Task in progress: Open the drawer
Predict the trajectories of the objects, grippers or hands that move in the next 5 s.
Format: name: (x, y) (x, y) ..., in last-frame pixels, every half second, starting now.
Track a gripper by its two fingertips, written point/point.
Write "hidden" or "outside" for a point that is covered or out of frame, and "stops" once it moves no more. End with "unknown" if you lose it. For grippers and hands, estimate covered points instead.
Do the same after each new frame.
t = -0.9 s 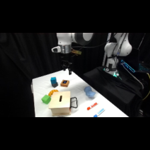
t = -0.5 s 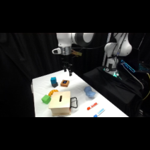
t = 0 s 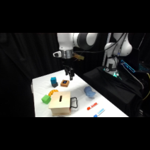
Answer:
wooden drawer with red front and black handle: (65, 104) (65, 104) (65, 104) (65, 104) (65, 104) (65, 104) (66, 104) (66, 104) (67, 104) (72, 103) (77, 101)
gripper: (67, 74)/(71, 79) (66, 78)/(69, 83) (67, 82)/(70, 88) (69, 84)/(72, 90) (70, 86)/(73, 93) (70, 89)/(73, 96) (71, 92)/(74, 100) (71, 93)/(73, 100) (72, 95)/(75, 102) (77, 93)/(80, 100) (81, 91)/(84, 98)

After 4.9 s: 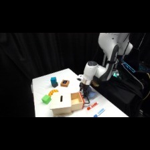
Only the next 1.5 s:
gripper: (81, 91)/(84, 98) (81, 89)/(85, 95) (80, 83)/(86, 89) (80, 78)/(86, 84)

